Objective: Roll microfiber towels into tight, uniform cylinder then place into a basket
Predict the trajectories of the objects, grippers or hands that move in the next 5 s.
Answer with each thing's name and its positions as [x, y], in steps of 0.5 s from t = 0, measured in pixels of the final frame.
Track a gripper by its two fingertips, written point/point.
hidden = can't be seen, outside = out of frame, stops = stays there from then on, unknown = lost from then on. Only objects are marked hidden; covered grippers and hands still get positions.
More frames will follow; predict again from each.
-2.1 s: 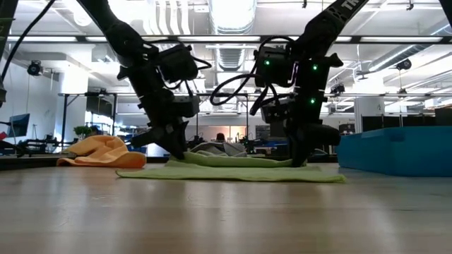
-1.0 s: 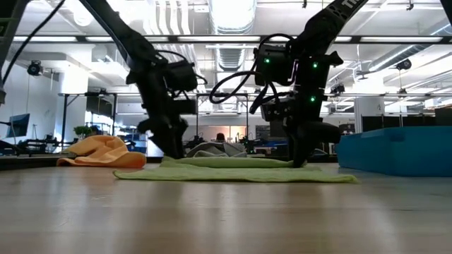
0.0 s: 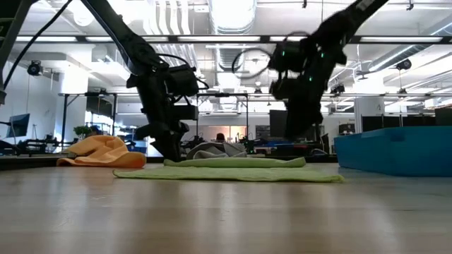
green microfiber towel: [231, 171] [231, 170] [231, 171] [231, 168] [231, 164] [231, 162] [232, 161] [233, 162] [234, 164] [231, 164] [228, 164]
robot's left gripper: [175, 167]/[175, 167] [174, 168]/[174, 168] [174, 168]/[174, 168] [174, 162]/[174, 162] [175, 148]/[175, 148] [169, 152]/[169, 152] [176, 138]/[176, 138] [181, 149]/[181, 149] [179, 152]/[179, 152] [168, 154]/[168, 154] [163, 146]/[160, 150]
robot's right gripper: [286, 139]/[289, 142] [290, 164]/[292, 167] [286, 164]/[288, 167] [290, 168]/[290, 168] [288, 147]/[288, 147] [291, 152]/[291, 152] [285, 147]/[285, 147] [293, 155]/[293, 155] [293, 159]/[293, 159] [296, 167]/[295, 163] [283, 156]/[283, 154]

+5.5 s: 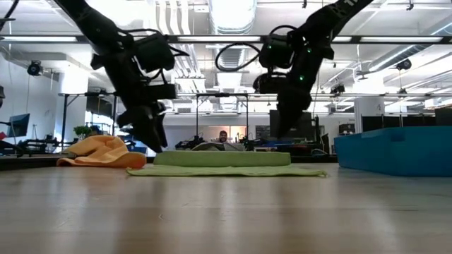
robot's left gripper: [164, 145]/[160, 151] [175, 158]/[172, 163] [176, 149]/[175, 157] [175, 149]/[174, 158] [166, 142]/[163, 148] [181, 146]/[180, 150] [187, 153]/[190, 161] [180, 147]/[177, 152] [175, 153]/[174, 157] [177, 150]/[177, 150] [177, 151]/[177, 151]
robot's right gripper: [278, 140]/[278, 140] [284, 145]/[284, 146] [281, 144]/[281, 145] [243, 164]/[243, 165] [258, 172]/[257, 173] [243, 172]/[244, 173] [241, 177]/[242, 178] [241, 177]/[242, 178] [240, 176]/[242, 178] [244, 134]/[246, 138] [282, 149]/[278, 146]

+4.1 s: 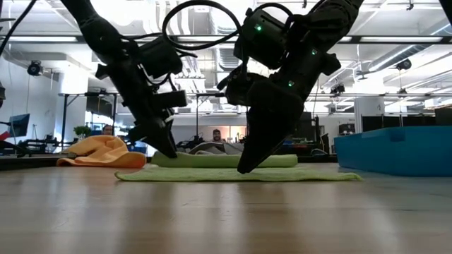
green microfiber towel: [231, 169] [231, 169] [232, 169] [232, 169] [233, 169] [233, 169] [233, 168] [234, 168] [237, 167] [241, 170] [241, 171]
robot's left gripper: [174, 153]/[174, 155] [177, 150]/[177, 150] [176, 150]/[176, 150] [176, 151]/[176, 151] [175, 151]/[175, 151] [174, 152]/[174, 152] [175, 152]/[175, 152] [176, 151]/[176, 151] [179, 155]/[179, 155] [180, 162]/[180, 162] [179, 166]/[179, 168]
robot's right gripper: [241, 174]/[242, 176] [254, 135]/[255, 137] [283, 152]/[278, 149] [283, 158]/[278, 154] [284, 168]/[278, 162] [284, 164]/[279, 157] [281, 163]/[276, 156] [279, 159]/[279, 159] [282, 161]/[282, 161] [287, 166]/[287, 166] [290, 169]/[287, 167]

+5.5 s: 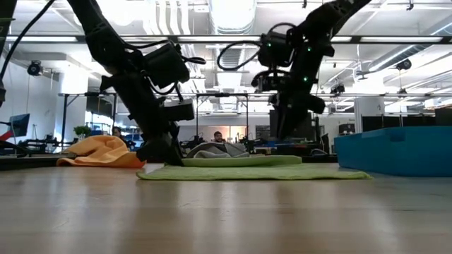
robot's left gripper: [178, 165]/[177, 169] [177, 166]/[175, 171] [177, 166]/[175, 171] [175, 164]/[173, 169] [175, 162]/[172, 167] [171, 143]/[164, 150] [163, 163]/[160, 170] [162, 162]/[159, 169] [161, 162]/[158, 170] [160, 155]/[156, 163] [163, 161]/[164, 161]
robot's right gripper: [280, 141]/[277, 139] [295, 153]/[291, 151] [293, 160]/[291, 159] [295, 165]/[294, 164] [292, 169]/[289, 167] [292, 169]/[289, 167] [292, 169]/[289, 167] [284, 155]/[281, 154] [279, 161]/[277, 161] [281, 170]/[278, 170] [282, 171]/[280, 171]

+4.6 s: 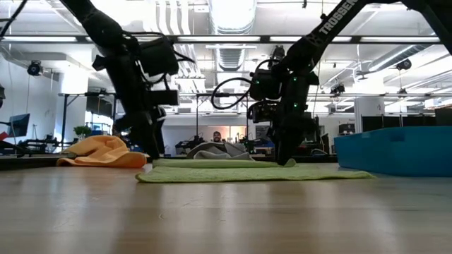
robot's left gripper: [161, 152]/[156, 158] [162, 167]/[163, 164] [162, 170]/[163, 170] [162, 157]/[162, 157] [161, 157]/[161, 157] [161, 158]/[161, 158] [161, 157]/[161, 157] [159, 167]/[159, 167] [163, 163]/[158, 169] [164, 159]/[157, 164] [162, 158]/[153, 163]
robot's right gripper: [282, 171]/[279, 170] [282, 171]/[280, 171] [282, 171]/[281, 171] [278, 159]/[278, 159] [274, 159]/[274, 159] [279, 163]/[279, 163] [278, 157]/[278, 157] [280, 168]/[279, 167] [279, 169]/[275, 164] [283, 164]/[279, 160] [286, 160]/[282, 157]

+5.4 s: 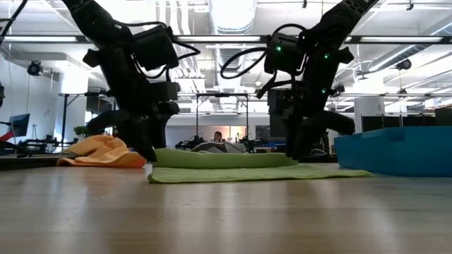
green microfiber towel: [239, 168] [239, 169] [239, 169] [239, 170] [239, 170] [241, 172] [235, 171] [230, 171] stops
robot's left gripper: [162, 156]/[153, 160] [160, 157]/[151, 161] [159, 157]/[149, 161] [143, 143]/[133, 146] [168, 145]/[167, 147] [162, 169]/[159, 173] [159, 163]/[154, 167] [158, 147]/[153, 150] [151, 149]/[145, 150] [160, 144]/[154, 149] [157, 149]/[150, 158]
robot's right gripper: [293, 160]/[288, 157] [276, 141]/[273, 139] [283, 163]/[282, 163] [285, 168]/[285, 168] [286, 168]/[286, 168] [292, 165]/[292, 165] [242, 144]/[242, 144] [245, 158]/[245, 158] [263, 136]/[260, 135] [251, 136]/[245, 137] [240, 183]/[236, 180]

